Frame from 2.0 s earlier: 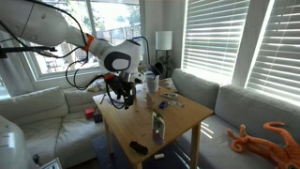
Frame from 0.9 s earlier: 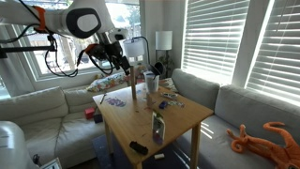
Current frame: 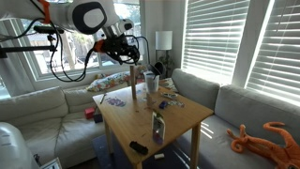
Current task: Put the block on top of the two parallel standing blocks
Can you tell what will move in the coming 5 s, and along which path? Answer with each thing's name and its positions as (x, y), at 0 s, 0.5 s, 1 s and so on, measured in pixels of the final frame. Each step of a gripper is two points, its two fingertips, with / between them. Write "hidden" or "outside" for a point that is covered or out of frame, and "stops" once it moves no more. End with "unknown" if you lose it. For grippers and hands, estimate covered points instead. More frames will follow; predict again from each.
wooden block: (132, 72) (132, 72) (132, 72) (132, 72) (132, 72) (132, 72) (132, 72) (135, 72) (133, 69) (137, 75) (141, 81)
gripper: (137, 64)/(123, 64) (144, 61)/(129, 62) (136, 66)/(123, 64) (136, 66)/(124, 63) (137, 72)/(125, 72) (138, 73)/(127, 72) (136, 72)/(129, 72) (134, 67)/(131, 67) (135, 64)/(131, 65) (135, 80)/(130, 80) (140, 86)/(135, 87)

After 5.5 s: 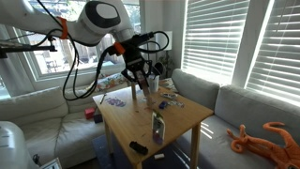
wooden block: (144, 86) (147, 86) (149, 86) (151, 86) (149, 86) (147, 86) (147, 87) (148, 89) (150, 91) (151, 92) (150, 94)
gripper: (149, 86)/(143, 89) (152, 83)/(147, 86) (149, 73)/(144, 75) (151, 83)/(146, 85) (151, 85)/(146, 86) (153, 84)/(149, 86) (148, 84)/(143, 85) (149, 86)/(144, 87) (152, 88)/(148, 89) (151, 89)/(147, 90) (151, 91)/(147, 92)

